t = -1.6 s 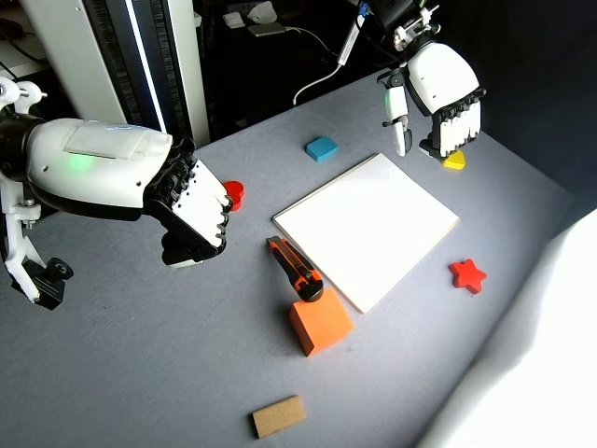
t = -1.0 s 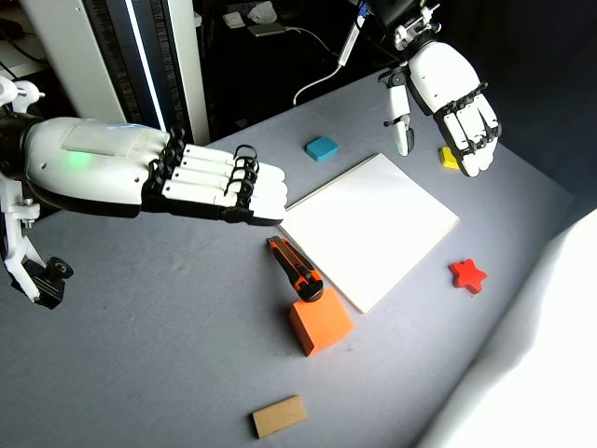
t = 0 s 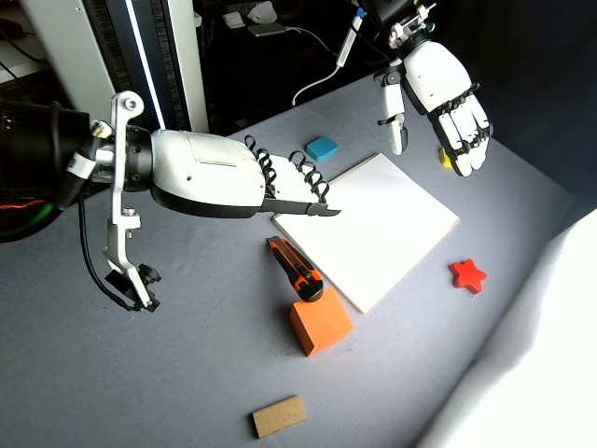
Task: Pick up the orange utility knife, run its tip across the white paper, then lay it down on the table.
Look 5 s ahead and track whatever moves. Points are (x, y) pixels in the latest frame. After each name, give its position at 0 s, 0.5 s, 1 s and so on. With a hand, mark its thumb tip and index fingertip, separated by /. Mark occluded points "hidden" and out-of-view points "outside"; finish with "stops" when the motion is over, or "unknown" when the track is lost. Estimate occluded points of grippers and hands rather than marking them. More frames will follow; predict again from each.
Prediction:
orange and black utility knife: (296, 269) (296, 269) (296, 269) (296, 269) (296, 269) (296, 269) (296, 269) (296, 269) (291, 273) (295, 272) (308, 264)
orange cube: (321, 321) (321, 321) (321, 321) (321, 321) (321, 321) (321, 321) (321, 321) (321, 321) (305, 338) (295, 349) (295, 349)
left robot hand: (250, 201)/(322, 189) (249, 230)/(324, 208) (248, 259)/(326, 227) (255, 267)/(334, 235) (265, 273)/(342, 242) (270, 281)/(345, 251) (272, 285)/(343, 257) (276, 286)/(339, 261) (275, 293)/(304, 270) (282, 295)/(291, 271) (294, 290)/(304, 264)

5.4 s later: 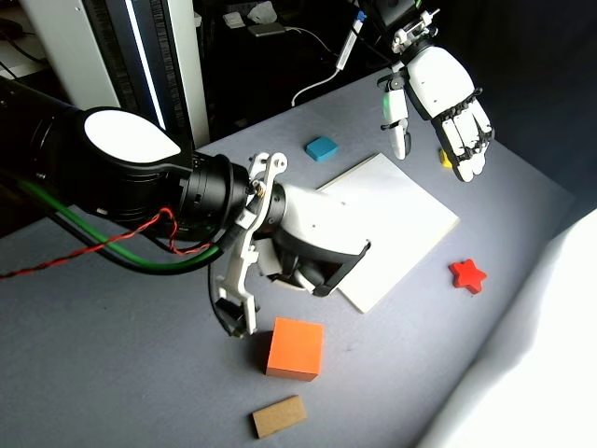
orange and black utility knife: (318, 259) hidden (336, 259) (350, 246) (364, 234) (357, 238) (350, 249) (335, 259) (287, 259) (260, 264) (255, 266)
left robot hand: (304, 286)/(315, 259) (313, 278)/(325, 252) (319, 295)/(329, 264) (336, 280)/(346, 251) (353, 264)/(363, 237) (346, 266)/(356, 240) (338, 278)/(348, 251) (321, 288)/(333, 261) (270, 284)/(287, 259) (241, 284)/(264, 264) (232, 277)/(267, 260)

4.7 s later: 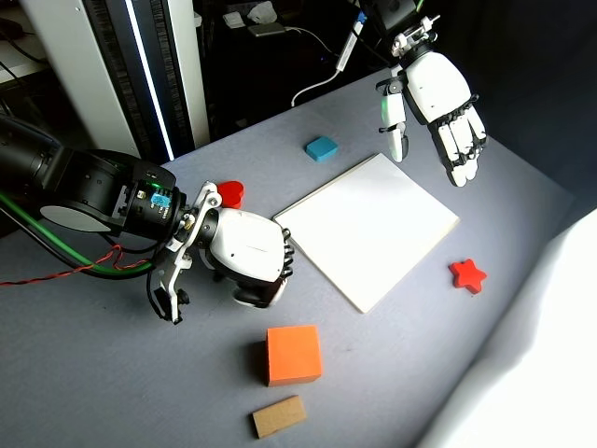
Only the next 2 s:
left robot hand: (235, 286)/(261, 267) (231, 272)/(271, 255) (226, 258)/(280, 244) (222, 245)/(290, 232) (163, 203)/(215, 202)
right robot hand: (399, 161)/(459, 185) (401, 160)/(457, 185) (403, 160)/(456, 185) (405, 160)/(454, 185) (392, 157)/(423, 174)

